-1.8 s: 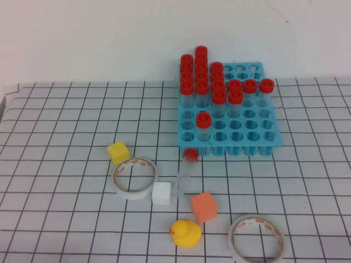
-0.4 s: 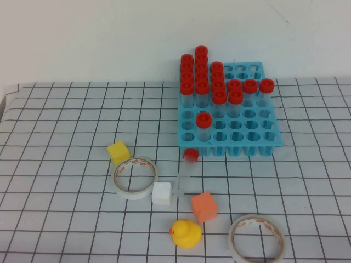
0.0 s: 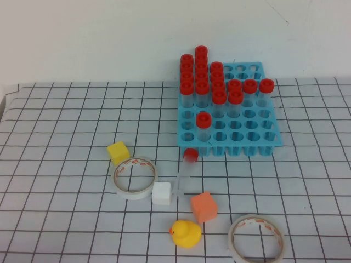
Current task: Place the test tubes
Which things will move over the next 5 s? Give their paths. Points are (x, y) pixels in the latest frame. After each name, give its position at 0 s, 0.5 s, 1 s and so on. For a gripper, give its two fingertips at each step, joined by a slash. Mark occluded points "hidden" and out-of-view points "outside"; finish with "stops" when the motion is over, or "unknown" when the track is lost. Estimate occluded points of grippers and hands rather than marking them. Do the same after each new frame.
clear test tube with red cap: (185, 172) (185, 172) (185, 172) (185, 172) (185, 172) (184, 173) (182, 179) (184, 170) (171, 185) (147, 162) (125, 109)
white cube: (162, 193) (162, 193) (162, 193) (162, 193) (162, 193) (159, 193) (151, 190) (148, 188) stops
white tape roll: (134, 178) (134, 178) (134, 178) (134, 178) (134, 178) (133, 177) (129, 174) (127, 173) hidden (127, 173) (127, 173)
yellow cube: (118, 153) (118, 153) (118, 153) (118, 153) (118, 153) (117, 152) (114, 150) (111, 148) (111, 148) (111, 148) hidden
left gripper: outside (33, 186)/(41, 195) (72, 163)/(79, 170) (136, 164)/(151, 171) (167, 175)/(190, 182) (169, 176)/(194, 183) (169, 179)/(186, 188) (170, 172)/(180, 183) (153, 190)/(165, 204) (136, 171)/(155, 182) (120, 119)/(142, 125)

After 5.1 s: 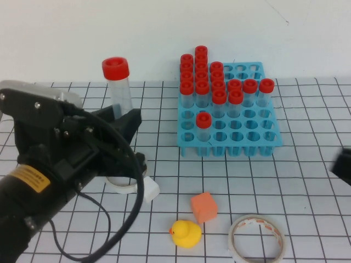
clear test tube with red cap: (121, 99) (168, 107) (197, 115) (202, 121) (207, 118) (287, 78) (289, 106) (287, 109) (294, 113) (301, 90) (254, 91)
left gripper: (116, 107)/(139, 113) (163, 114)/(185, 123) (191, 123)/(213, 134) (196, 129)/(218, 142) (196, 131)/(223, 149) (93, 133)/(103, 144) outside outside outside outside outside
right gripper: (332, 169)/(343, 152) (251, 119)/(263, 94) (195, 104)/(208, 73) (178, 113)/(190, 85) (184, 100)/(191, 80) (264, 54)/(278, 36) (264, 85)/(276, 68) (263, 88)/(275, 71) (269, 91)/(281, 76) (288, 73)/(293, 58) (242, 73)/(260, 67)

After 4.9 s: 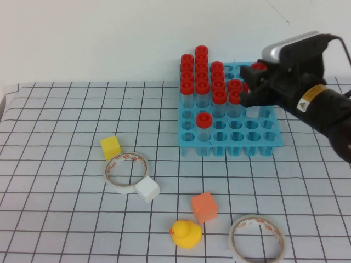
clear test tube with red cap: (254, 91) (252, 92) (250, 92) (251, 93) (252, 95) (252, 100) (251, 104) stops
right gripper: (242, 73)/(260, 67) (240, 73)/(258, 69) (239, 73)/(257, 70) (241, 74)/(259, 71) (243, 78)/(261, 75) (243, 85)/(261, 82) (259, 86)/(273, 68) (305, 81)/(311, 50) outside outside outside

